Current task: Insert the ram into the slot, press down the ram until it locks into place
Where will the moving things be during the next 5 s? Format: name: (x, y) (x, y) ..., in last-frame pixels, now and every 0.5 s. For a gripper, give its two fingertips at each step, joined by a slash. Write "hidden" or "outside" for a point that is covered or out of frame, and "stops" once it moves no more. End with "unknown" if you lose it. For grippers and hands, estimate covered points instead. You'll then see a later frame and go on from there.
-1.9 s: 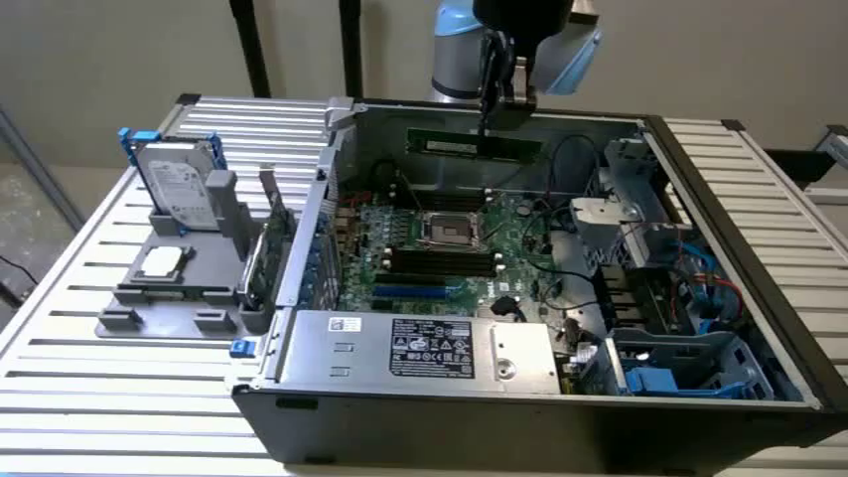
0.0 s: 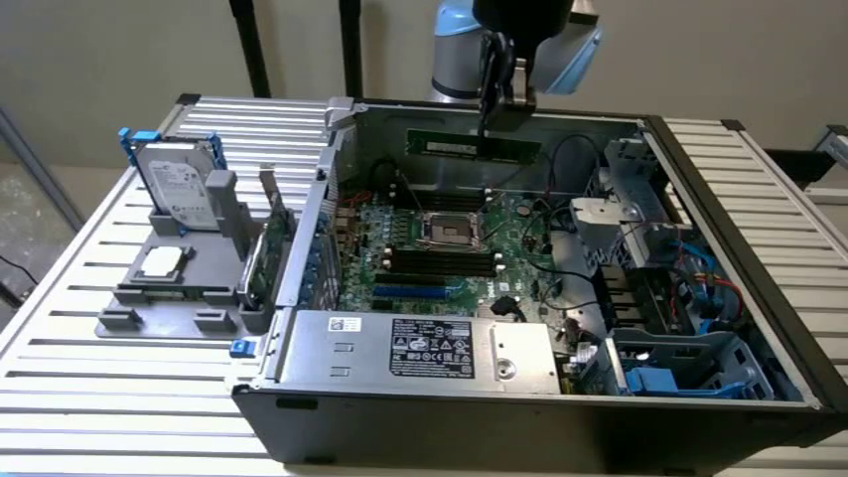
green RAM stick: (473, 146) (470, 153) (465, 160) (459, 167) (453, 173) (450, 176) (448, 179) (447, 182) (446, 185) (446, 190) (448, 196)
gripper: (486, 146)/(486, 148) (484, 152)/(484, 154) (479, 159)/(480, 161) (471, 166)/(472, 168) (464, 172)/(464, 174) (462, 176)/(463, 178) (460, 179)/(461, 181) (459, 180)/(459, 182) (457, 184)/(458, 186) (457, 190)/(458, 192) (460, 196)/(460, 198)

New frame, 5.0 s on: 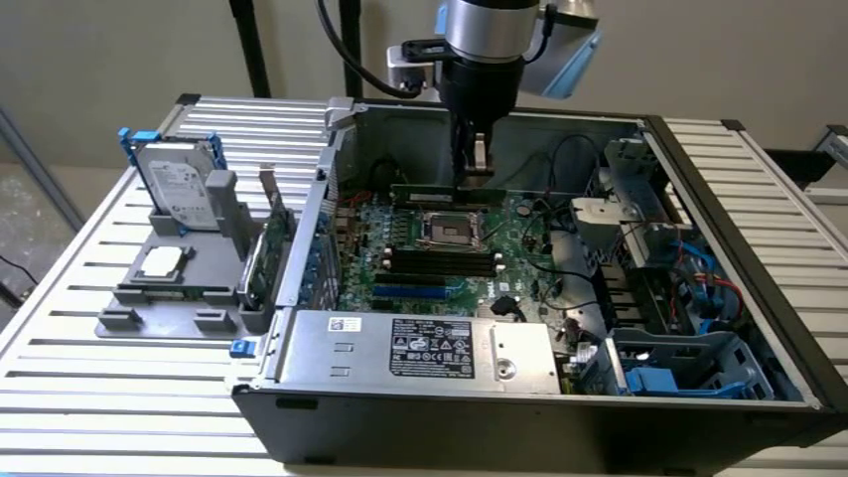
green RAM stick: (448, 196) (449, 202) (450, 208) (450, 213) (449, 219) (449, 224) (449, 228) (448, 233) (447, 238) (446, 243) (445, 248)
gripper: (460, 196)/(460, 198) (461, 201)/(462, 203) (462, 207)/(462, 209) (461, 214)/(462, 216) (461, 219)/(461, 221) (460, 224)/(461, 226) (460, 228)/(460, 230) (459, 233)/(459, 235) (458, 238)/(459, 240) (457, 243)/(458, 245) (456, 248)/(457, 250)

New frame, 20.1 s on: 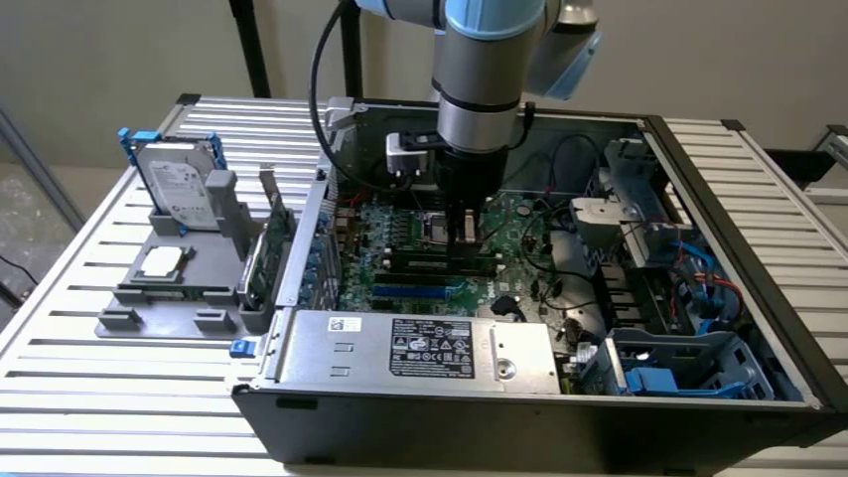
gripper: (453, 257)/(455, 267) (454, 248)/(456, 258) (452, 246)/(453, 251) stops

